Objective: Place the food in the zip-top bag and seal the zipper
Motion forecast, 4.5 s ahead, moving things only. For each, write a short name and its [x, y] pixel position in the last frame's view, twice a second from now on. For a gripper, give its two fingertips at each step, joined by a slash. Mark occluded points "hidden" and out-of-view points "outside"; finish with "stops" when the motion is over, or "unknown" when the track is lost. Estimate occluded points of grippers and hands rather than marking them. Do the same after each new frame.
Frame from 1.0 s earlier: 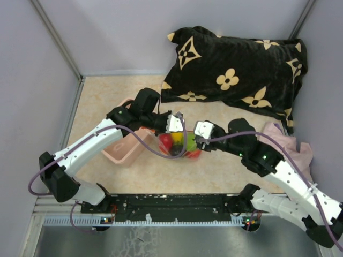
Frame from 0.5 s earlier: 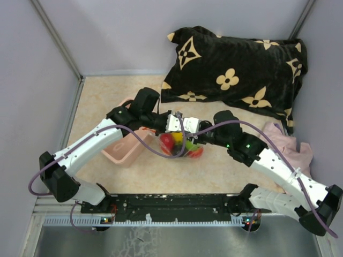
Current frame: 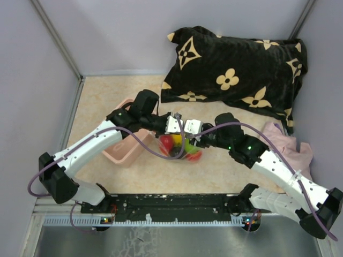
clear zip-top bag of colorful food: [178, 145] [181, 146] [184, 145] [189, 142] [194, 141] [189, 141] [186, 146] stops
robot's left gripper: [181, 133]/[180, 133] [181, 133]/[181, 134] [177, 135]/[176, 136] [170, 136]/[170, 137] [164, 140]/[164, 141] [160, 141]/[160, 141] [155, 145]/[155, 147] [148, 140]/[152, 149] [120, 129]/[137, 142] [68, 138]/[86, 139]
robot's right gripper: [188, 137]/[190, 129] [189, 134]/[189, 134] [198, 129]/[198, 129] [207, 126]/[207, 125] [214, 123]/[214, 123] [212, 123]/[212, 123] [208, 130]/[208, 129] [203, 130]/[206, 126] [209, 123]/[223, 115] [245, 123]/[263, 122]

